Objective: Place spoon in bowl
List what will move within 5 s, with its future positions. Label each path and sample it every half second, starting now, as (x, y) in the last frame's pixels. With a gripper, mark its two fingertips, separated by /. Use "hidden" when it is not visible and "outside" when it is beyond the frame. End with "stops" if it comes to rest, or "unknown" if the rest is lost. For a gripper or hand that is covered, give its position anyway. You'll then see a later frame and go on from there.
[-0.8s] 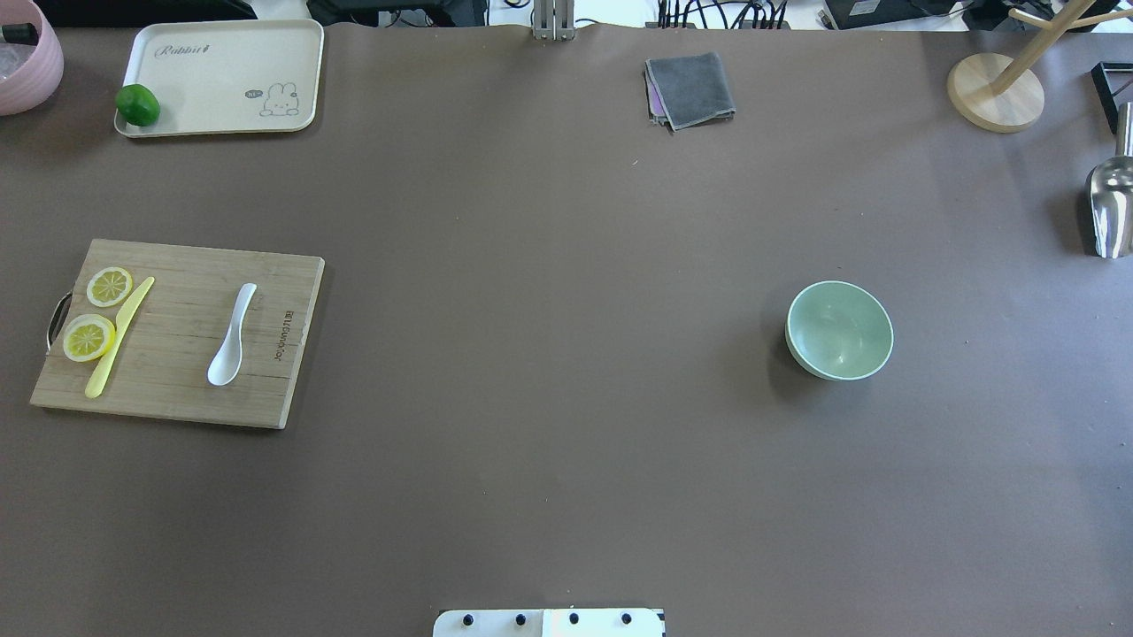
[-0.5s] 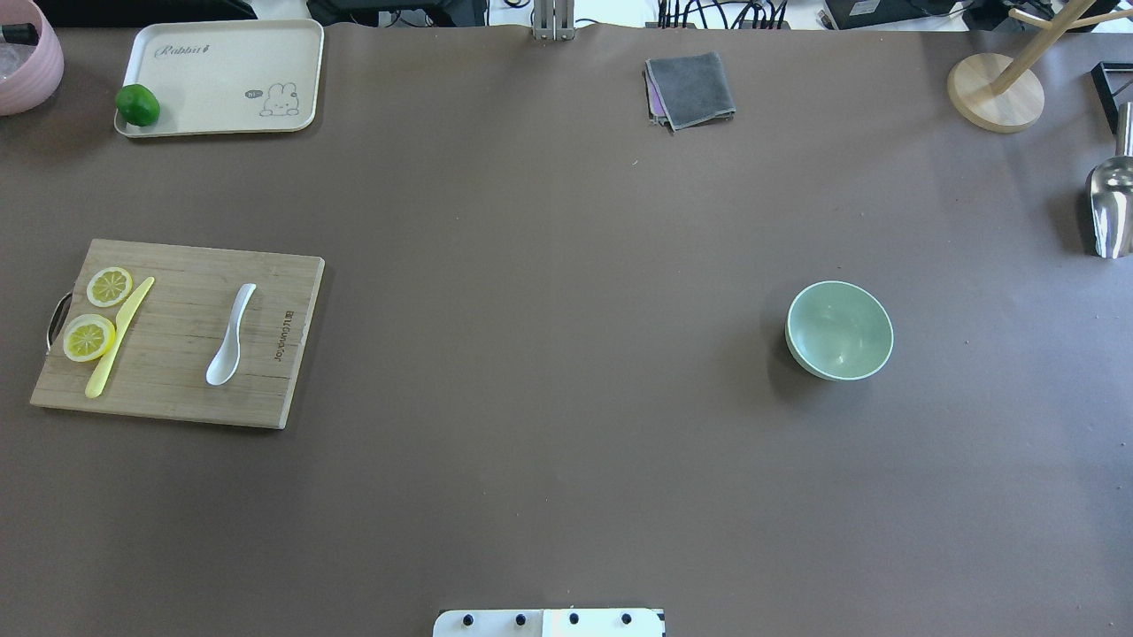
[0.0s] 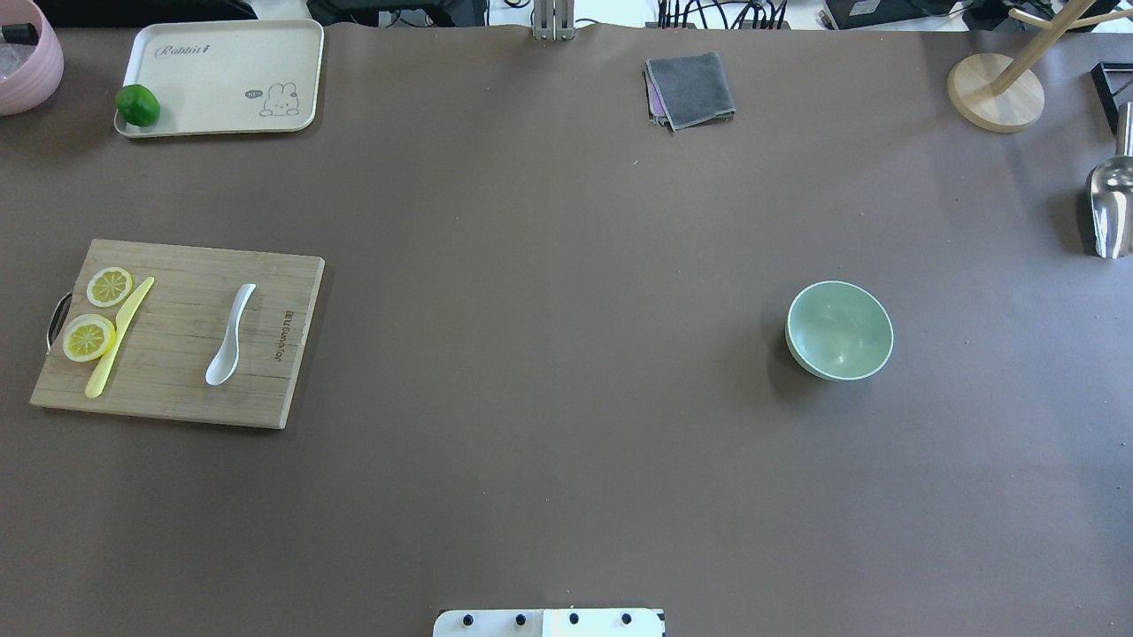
white ceramic spoon: (230, 340) (230, 340) (230, 340) (230, 340) (230, 340) (230, 340) (230, 340) (230, 340) (234, 340) (234, 336) (291, 315)
light green bowl: (839, 329) (839, 329) (839, 329) (839, 329) (839, 329) (814, 329) (742, 328) (669, 327) (568, 367) (534, 382) (527, 384)
robot's left gripper: outside outside outside outside/(9, 221) (64, 222)/(124, 231) (105, 226)/(165, 231) (144, 258)/(205, 263) (203, 311)/(257, 318) (229, 328)/(256, 333) (237, 329)/(244, 330) (291, 307)/(295, 308)
robot's right gripper: outside outside outside (1052, 279)/(1115, 276) (912, 294)/(970, 297) (857, 331)/(907, 332) (852, 336)/(855, 336) (721, 333)/(723, 334) (618, 378)/(620, 378) (582, 392)/(585, 393) (563, 388)/(591, 393)

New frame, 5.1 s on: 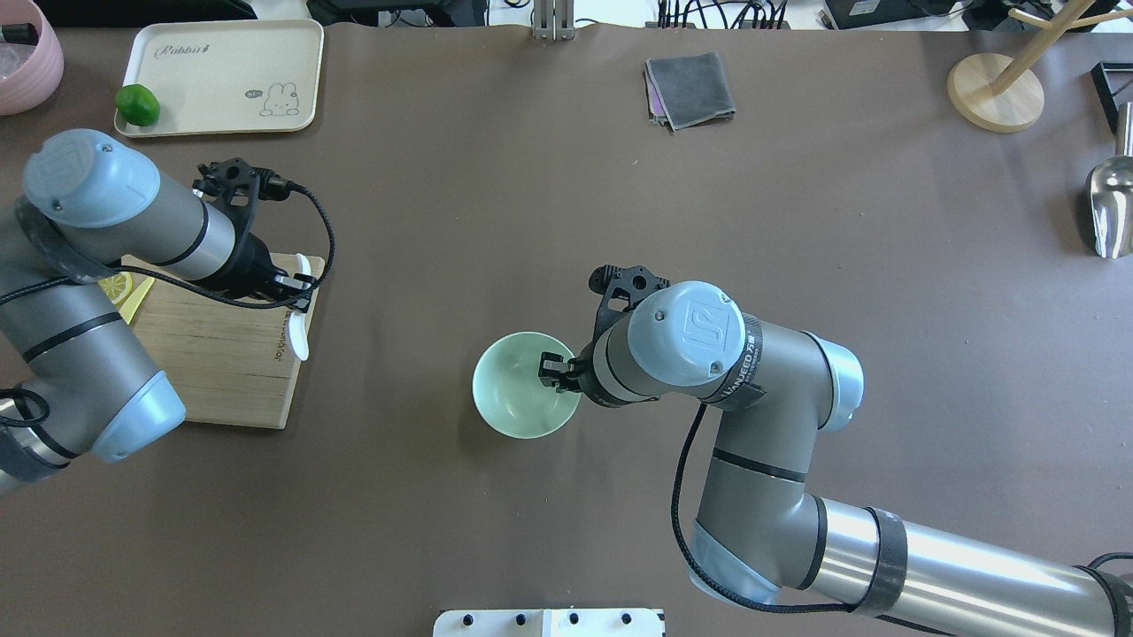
white ceramic spoon: (299, 311) (413, 315) (495, 329) (517, 362) (524, 372) stops
robot's left gripper: (306, 302)/(310, 303) (444, 294)/(448, 294) (495, 335)/(517, 336) (387, 276)/(450, 278) (177, 209)/(237, 227) outside outside outside outside outside outside
robot's right gripper: (563, 384)/(595, 390) (655, 322)/(722, 336) (753, 292)/(820, 302) (816, 259)/(882, 272) (981, 248)/(1050, 247) (1131, 243)/outside outside outside outside outside outside

